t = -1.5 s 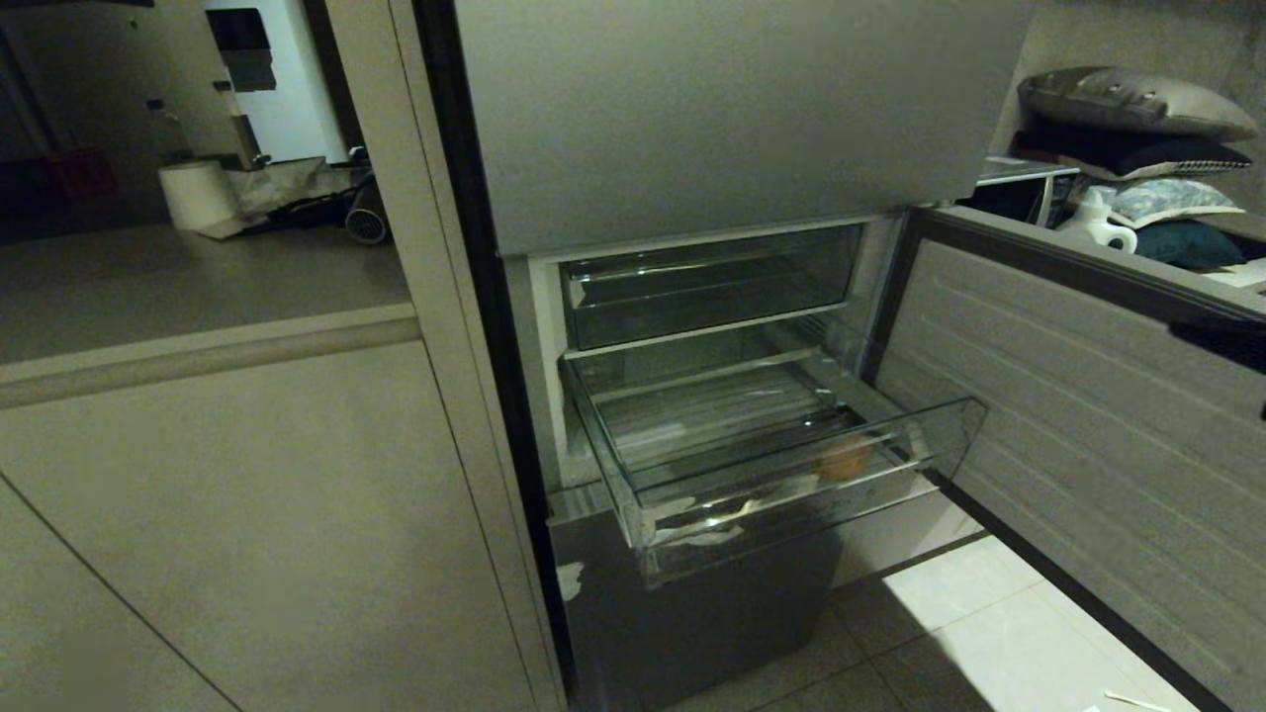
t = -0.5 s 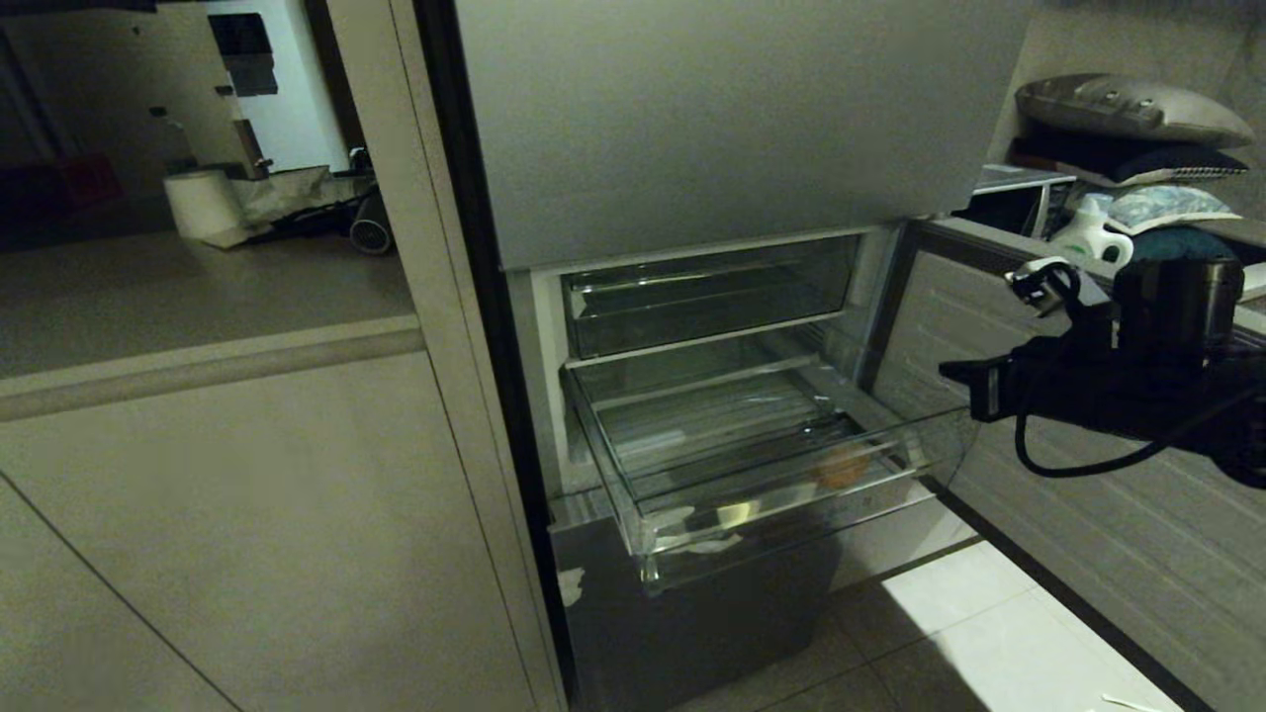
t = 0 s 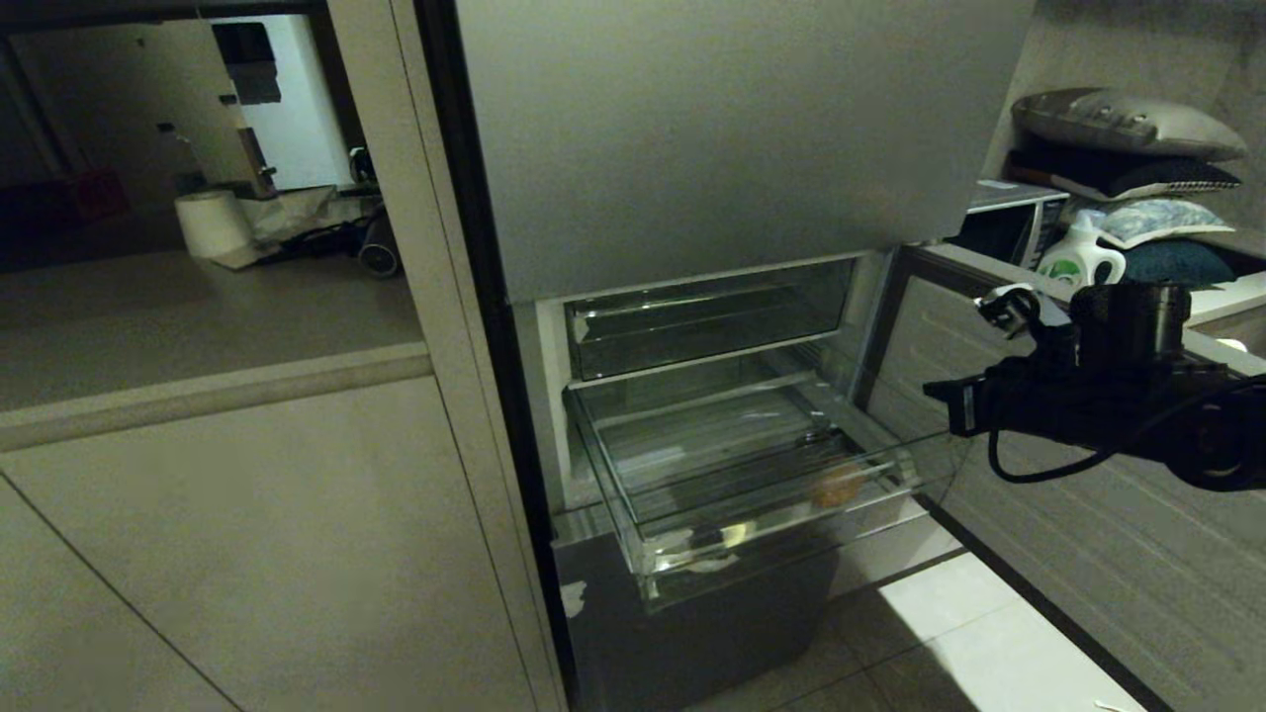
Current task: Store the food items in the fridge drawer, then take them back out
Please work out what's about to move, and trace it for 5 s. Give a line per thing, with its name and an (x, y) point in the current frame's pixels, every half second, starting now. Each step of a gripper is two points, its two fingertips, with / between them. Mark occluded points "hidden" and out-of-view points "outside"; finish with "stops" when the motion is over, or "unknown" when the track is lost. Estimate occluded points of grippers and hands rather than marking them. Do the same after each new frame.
robot's right gripper: (927, 384)/(929, 384) (876, 405)/(877, 405) (866, 418)/(868, 418) (848, 423)/(849, 423) (848, 456)/(849, 456) (852, 476)/(853, 476) (869, 482)/(870, 482) (856, 464)/(858, 464) (855, 435)/(856, 435) (883, 431)/(885, 431) (904, 476)/(906, 476)

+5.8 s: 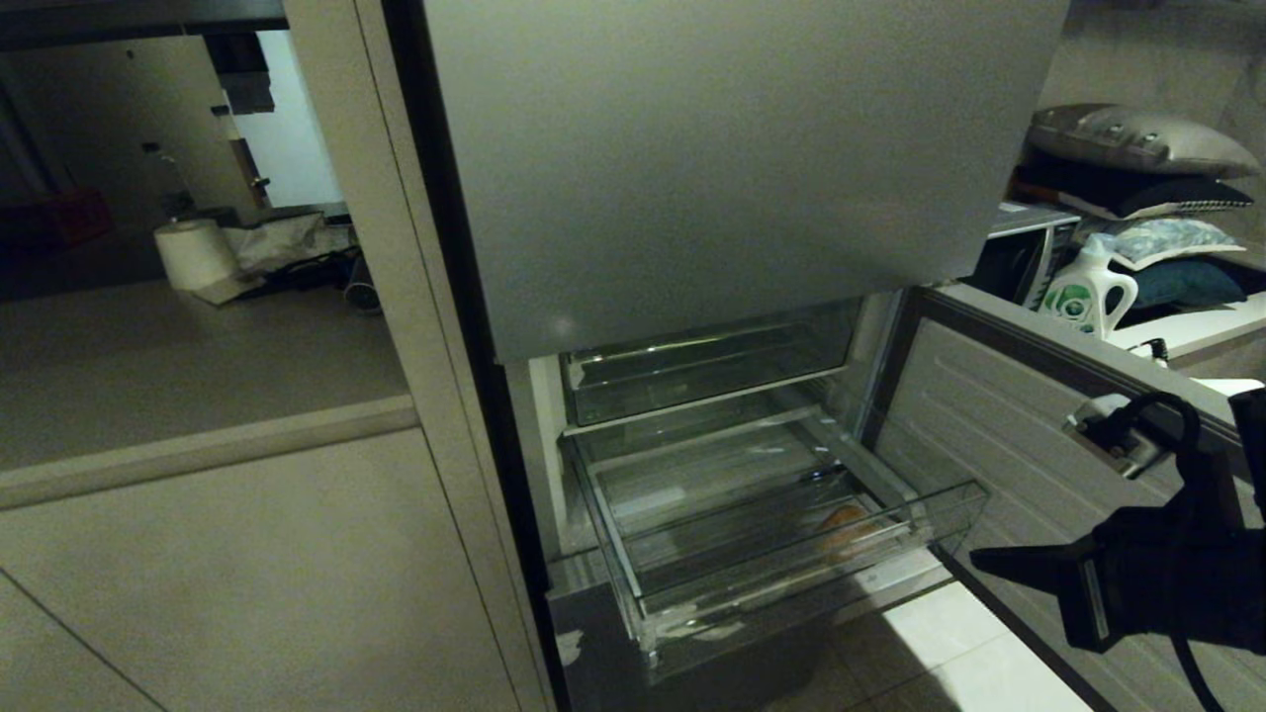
round brown bread bun: (845, 532) (865, 582) (866, 585) (866, 585) (866, 585) (862, 584) (856, 575) (851, 566) stops
clear plastic fridge drawer: (746, 530) (755, 576) (756, 579) (756, 579) (755, 579) (754, 578) (751, 570) stops
robot's right gripper: (974, 553)/(976, 552) (981, 559)/(983, 558) (915, 542)/(916, 542) (884, 525)/(885, 525) (868, 547)/(891, 544) (842, 551)/(895, 544) (826, 542)/(889, 534) (818, 509)/(886, 500) (812, 513)/(881, 506) (817, 535)/(888, 528) (819, 527)/(889, 522)

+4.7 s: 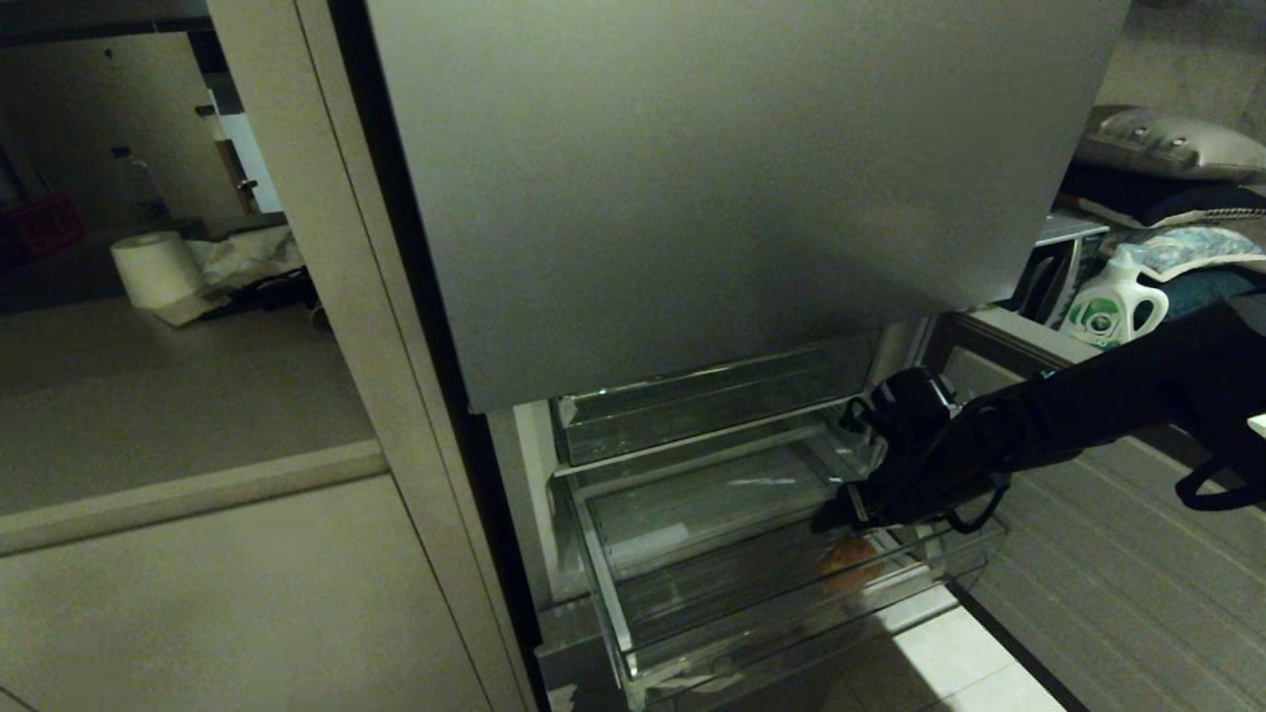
robot's right gripper: (813, 524)/(882, 518) (829, 522)/(900, 518) (839, 519)/(912, 516) (845, 527)/(918, 523) (841, 529)/(914, 524) (829, 528)/(899, 522) (811, 533)/(880, 522) (815, 552)/(884, 538) (812, 552)/(880, 539) (814, 555)/(884, 543) (817, 563)/(888, 551)

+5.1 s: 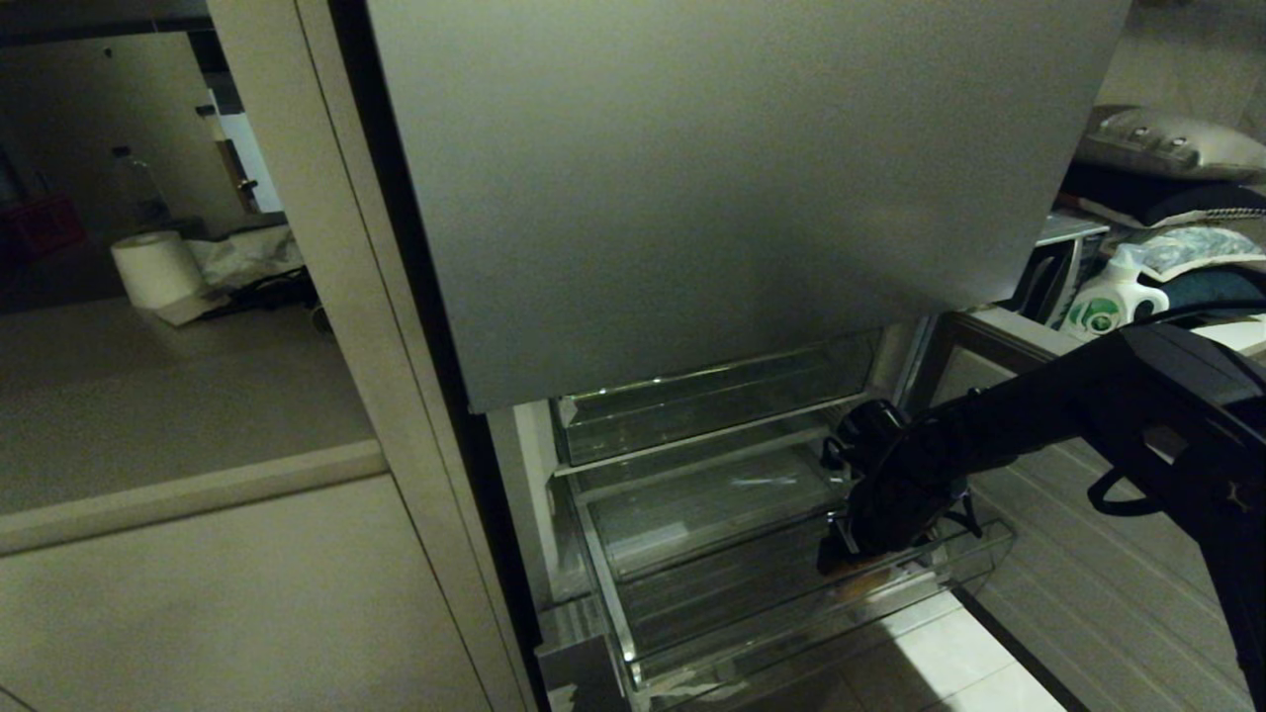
round brown bread bun: (855, 572) (855, 570) (856, 569) (860, 563) (868, 551) (877, 538) (911, 539) (1039, 563) hidden hidden hidden
clear plastic fridge drawer: (752, 570) (753, 572) (755, 574) (756, 576) (756, 576) (756, 576) (756, 576) (756, 576) (752, 578) (678, 580) (528, 581)
robot's right gripper: (819, 566)/(890, 554) (822, 572)/(894, 560) (838, 571)/(879, 564) (823, 526)/(861, 520) (817, 504)/(854, 499) (836, 504)/(876, 497) (873, 514)/(917, 506) (984, 533)/(1040, 521) outside outside outside

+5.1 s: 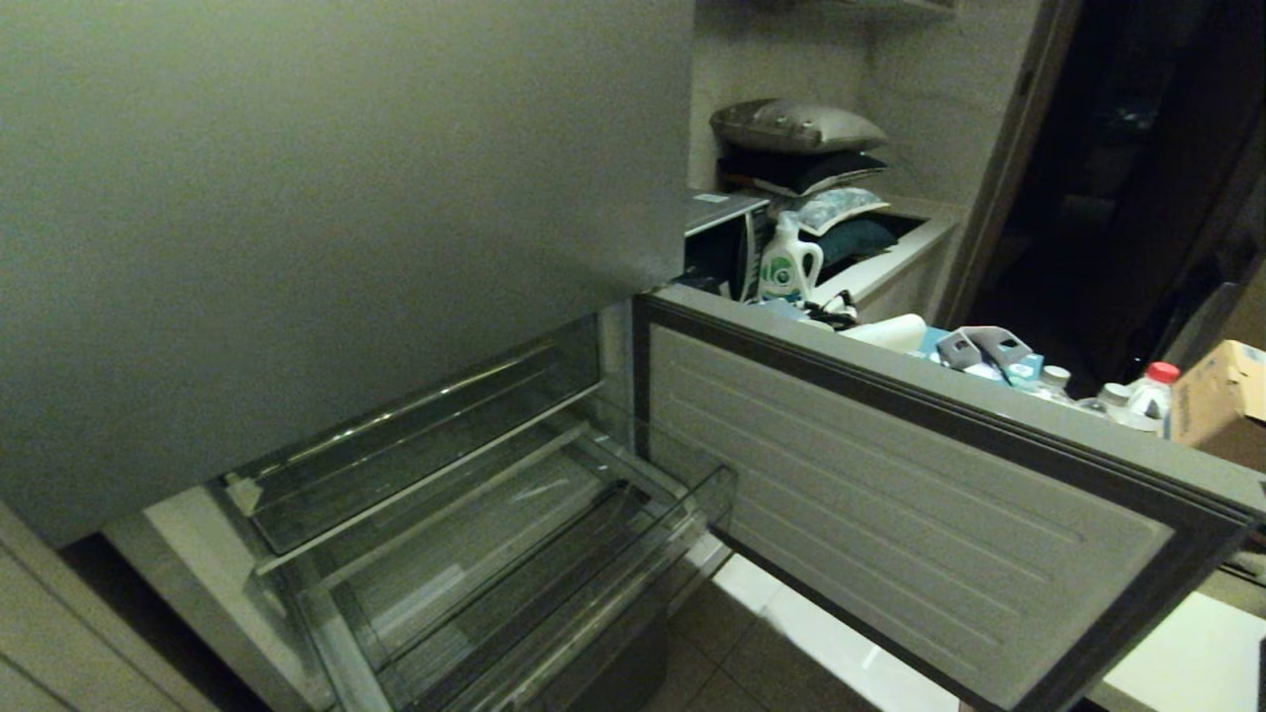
clear plastic fridge drawer: (508, 581) (412, 600) stops

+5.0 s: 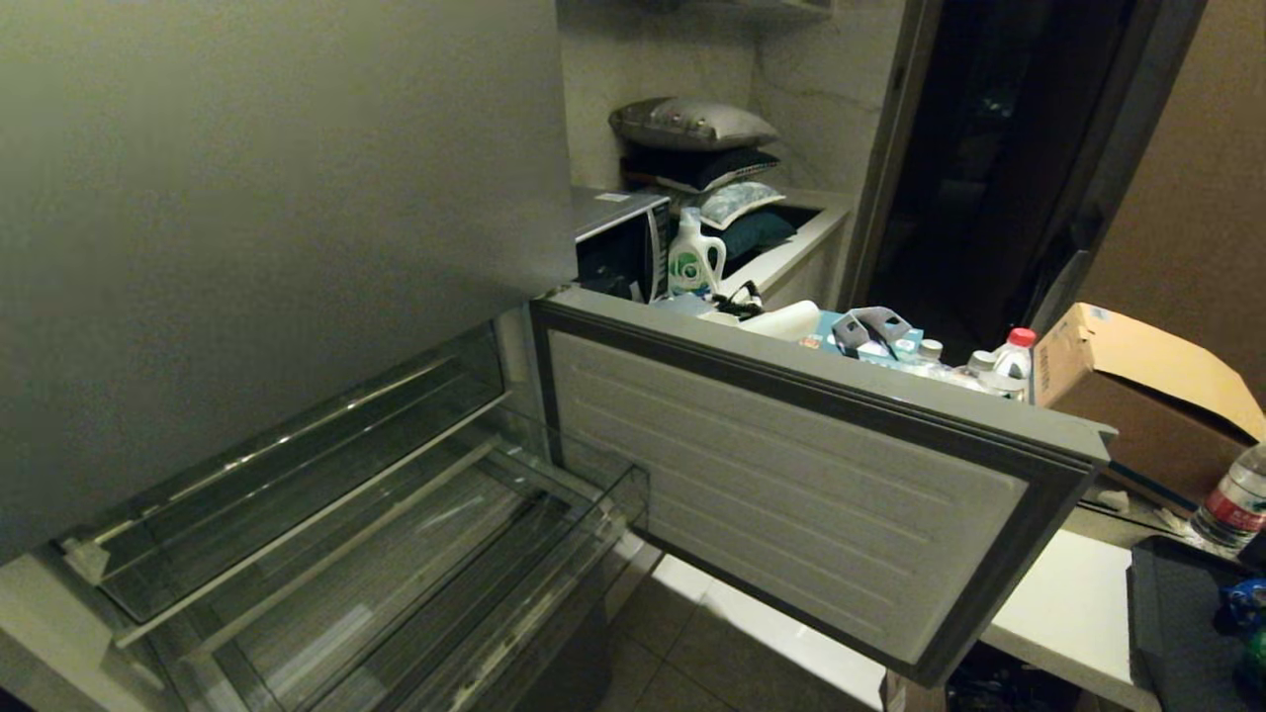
clear plastic fridge drawer: (405, 601) (405, 601) (405, 601) (405, 601) (402, 601) (545, 581) (697, 582) (804, 591) (857, 603) stops

